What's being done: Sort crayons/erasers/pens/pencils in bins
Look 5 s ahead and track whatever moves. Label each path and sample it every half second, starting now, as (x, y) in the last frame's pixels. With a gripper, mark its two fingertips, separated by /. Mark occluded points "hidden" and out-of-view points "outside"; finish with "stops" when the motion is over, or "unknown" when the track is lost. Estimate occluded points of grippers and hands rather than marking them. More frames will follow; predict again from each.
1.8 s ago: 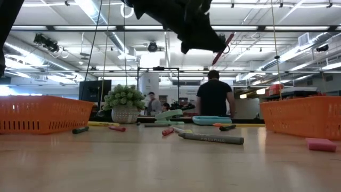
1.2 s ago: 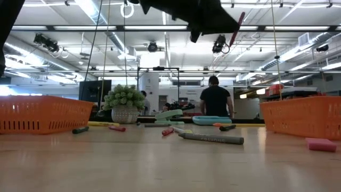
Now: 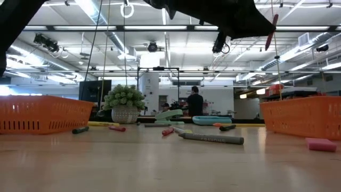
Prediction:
red pen: (272, 32) (287, 42) (296, 62) (299, 82) (296, 93) hidden hidden hidden hidden hidden hidden
robot's left gripper: (273, 28)/(275, 26) (288, 34)/(291, 31) (301, 56)/(305, 53) (302, 85)/(306, 81) (294, 92)/(297, 87) (288, 99)/(293, 93) (291, 96)/(300, 82) (307, 46)/(310, 31) (218, 77)/(219, 76) (138, 101)/(138, 101) (133, 73)/(133, 73)
robot's right gripper: outside outside outside outside outside outside outside outside outside outside/(289, 6) (255, 17)/(264, 24)

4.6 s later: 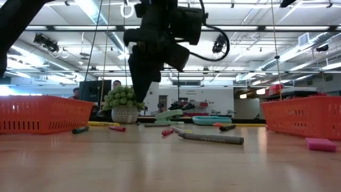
yellow pencil with eraser cap: (240, 125) (240, 125) (240, 125) (240, 125) (240, 125) (240, 125) (240, 125) (240, 125) (240, 114) (257, 88) (291, 67)
robot's left gripper: (139, 100)/(139, 100) (135, 60)/(135, 59) (132, 20)/(132, 19) (140, 17)/(140, 16) (151, 18)/(151, 17) (152, 17)/(152, 15) (151, 16)/(152, 14) (152, 16)/(152, 16) (154, 17)/(154, 16) (155, 16)/(155, 15) (156, 15)/(156, 14)
robot's right gripper: outside/(282, 8) (248, 24)/(256, 32) (230, 76)/(233, 79) (218, 95)/(213, 95) (216, 111)/(212, 111) (218, 120)/(214, 119) (223, 126)/(219, 125) (219, 127)/(218, 126) (221, 121)/(221, 121) (225, 76)/(226, 77) (261, 63)/(262, 64)

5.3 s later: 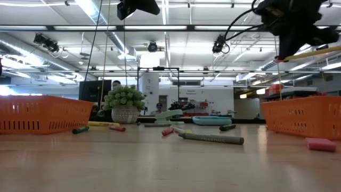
yellow pencil with eraser cap: (311, 54) (330, 53) hidden hidden hidden hidden hidden hidden hidden hidden hidden
robot's left gripper: (158, 12)/(158, 11) (158, 12)/(159, 11) (158, 12)/(158, 11) (157, 12)/(157, 11) (154, 0)/outside outside outside outside outside outside outside
robot's right gripper: (283, 60)/(284, 61) (323, 50)/(324, 51) outside outside outside outside outside outside outside outside (245, 37)/(242, 39)

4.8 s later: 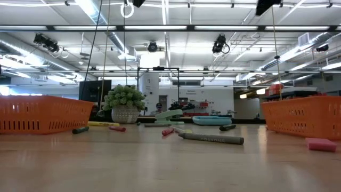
yellow pencil with eraser cap: hidden hidden hidden hidden hidden (272, 126) (254, 100) (258, 61) (280, 31) (298, 8) (325, 4)
robot's right gripper: (258, 12)/(257, 16) (244, 65)/(238, 68) (275, 110)/(267, 111) (269, 122)/(261, 122) (276, 132)/(267, 131) (271, 131)/(269, 131) (237, 101)/(235, 101) (217, 57)/(217, 59) (249, 35)/(251, 37) (267, 17)/(269, 19) (306, 8)/(308, 10)

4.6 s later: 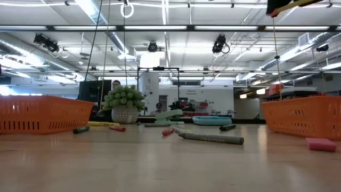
yellow pencil with eraser cap: (302, 3) (330, 4) hidden hidden hidden hidden hidden hidden hidden hidden hidden
robot's left gripper: outside outside outside outside outside (164, 7)/(165, 5) outside outside outside outside outside
robot's right gripper: (272, 14)/(274, 16) (319, 11)/(322, 13) outside outside outside outside outside outside outside outside outside/(275, 7)

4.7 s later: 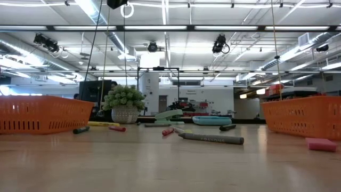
pink eraser: (321, 145) (321, 145) (321, 145) (321, 145) (306, 111) (291, 77) (245, 9) hidden hidden hidden hidden
robot's right gripper: outside (299, 7)/(267, 23) (326, 112)/(282, 112) outside/(293, 147) (320, 153)/(305, 151) (288, 75)/(278, 77) outside outside outside outside outside

